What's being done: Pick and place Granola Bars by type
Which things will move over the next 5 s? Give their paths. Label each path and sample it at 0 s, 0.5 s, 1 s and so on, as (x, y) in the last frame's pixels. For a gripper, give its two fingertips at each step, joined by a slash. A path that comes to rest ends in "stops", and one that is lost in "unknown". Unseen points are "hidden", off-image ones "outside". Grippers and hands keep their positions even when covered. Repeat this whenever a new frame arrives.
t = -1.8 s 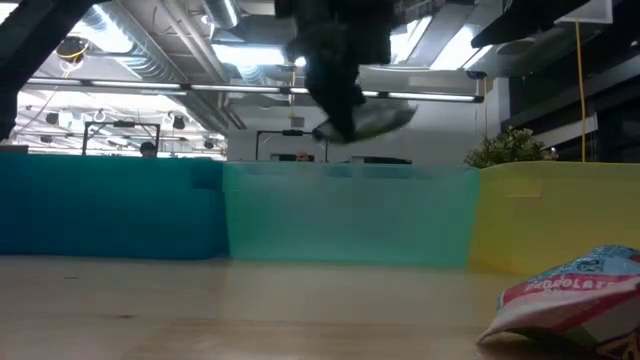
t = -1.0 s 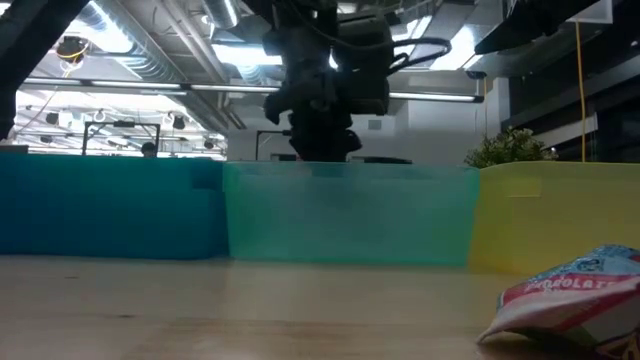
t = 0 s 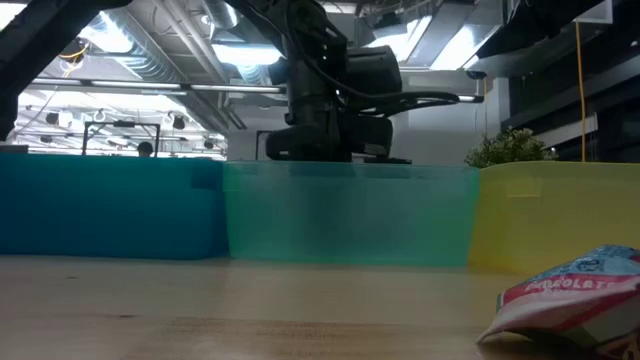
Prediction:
robot's left gripper: (333, 238)/(329, 237) (351, 160)/(349, 158) (312, 82)/(319, 78) (307, 90)/(318, 85) (303, 134)/(315, 129) (299, 192)/(313, 188) (291, 200)/(305, 198) (289, 206)/(305, 203) (292, 221)/(309, 220) (292, 233)/(310, 232) (299, 232)/(303, 232)
robot's right gripper: (480, 49)/(479, 52) (480, 49)/(480, 52) (480, 49)/(479, 52) (470, 38)/(470, 42) (465, 44)/(467, 46) stops

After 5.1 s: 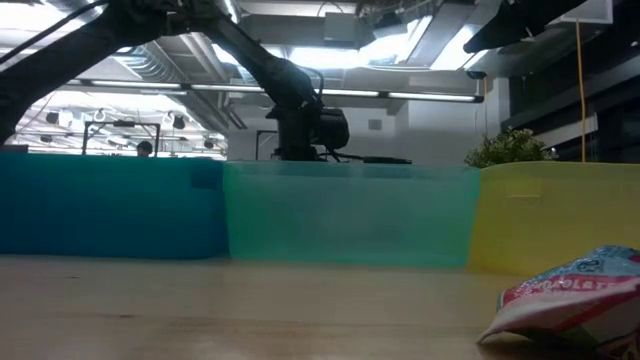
robot's left gripper: (299, 230)/(303, 230) (304, 199)/(308, 198) (310, 195)/(312, 194) (351, 72)/(352, 70) outside outside outside outside outside outside outside
robot's right gripper: (465, 44)/(467, 47) (465, 44)/(467, 47) (465, 44)/(467, 47) (465, 44)/(467, 46) (461, 36)/(464, 41) outside outside outside outside outside outside

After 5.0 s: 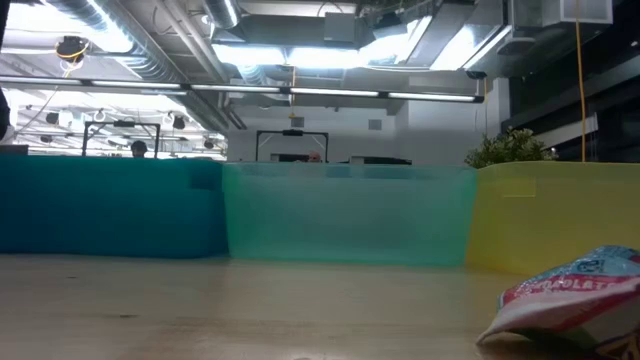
blue and pink granola bar: hidden hidden (517, 41) (524, 93) (544, 159) hidden hidden hidden hidden hidden hidden
robot's left gripper: outside outside (313, 0)/outside (311, 15)/(320, 12) (312, 22)/(320, 19) stops
robot's right gripper: outside outside (485, 12)/(485, 15) (484, 73)/(485, 77) (515, 148)/(516, 150) (513, 157)/(515, 159) (501, 182)/(503, 185) (501, 182)/(507, 188) (482, 122)/(484, 129) (463, 25)/(463, 33) (460, 39)/(459, 51)

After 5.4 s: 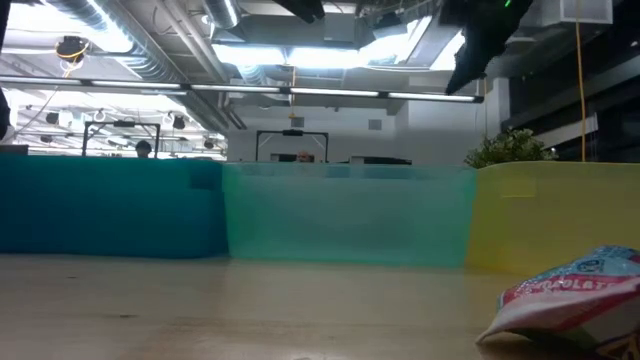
blue, pink and yellow granola bar: hidden hidden hidden hidden hidden hidden hidden (432, 101) (462, 48) (506, 26) (550, 7)
robot's left gripper: (312, 23)/(321, 18) (311, 23)/(320, 19) (311, 23)/(320, 19) (310, 23)/(320, 19) (310, 23)/(321, 18) (310, 23)/(321, 18) (311, 23)/(320, 19) (311, 23)/(320, 19) (321, 18)/(326, 7) outside outside
robot's right gripper: (452, 83)/(448, 93) (426, 144)/(424, 153) (426, 196)/(422, 202) (425, 227)/(423, 226) (425, 235)/(425, 235) (427, 231)/(427, 231) (412, 155)/(412, 156) (425, 102)/(425, 103) (448, 47)/(447, 49) (492, 20)/(488, 24) outside

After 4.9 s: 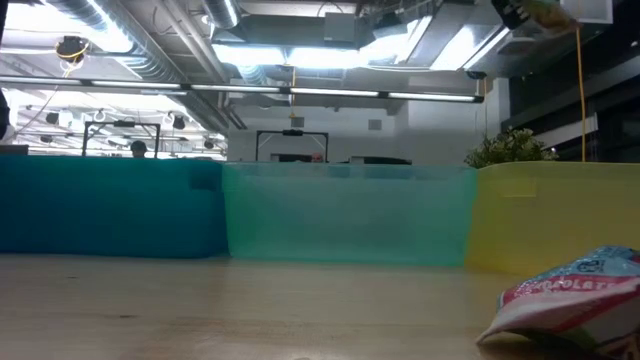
blue, pink and yellow granola bar: (541, 8) (587, 2) (556, 59) (552, 130) hidden hidden hidden hidden hidden hidden hidden
robot's left gripper: outside outside outside (320, 5)/outside (320, 4)/outside (320, 4)/outside (320, 3)/outside (319, 5)/outside (315, 7)/outside stops
robot's right gripper: outside outside (534, 60)/(531, 65) (543, 133)/(543, 136) (594, 218)/(593, 218) (560, 173)/(557, 183) outside/(624, 59) outside outside outside outside

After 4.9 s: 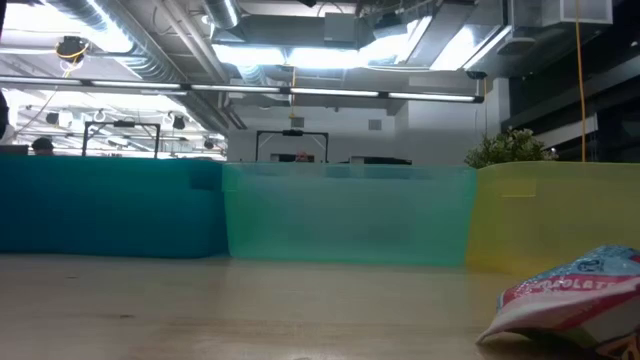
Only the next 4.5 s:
robot's right gripper: outside outside outside outside outside outside outside outside outside (532, 9)/(531, 10)

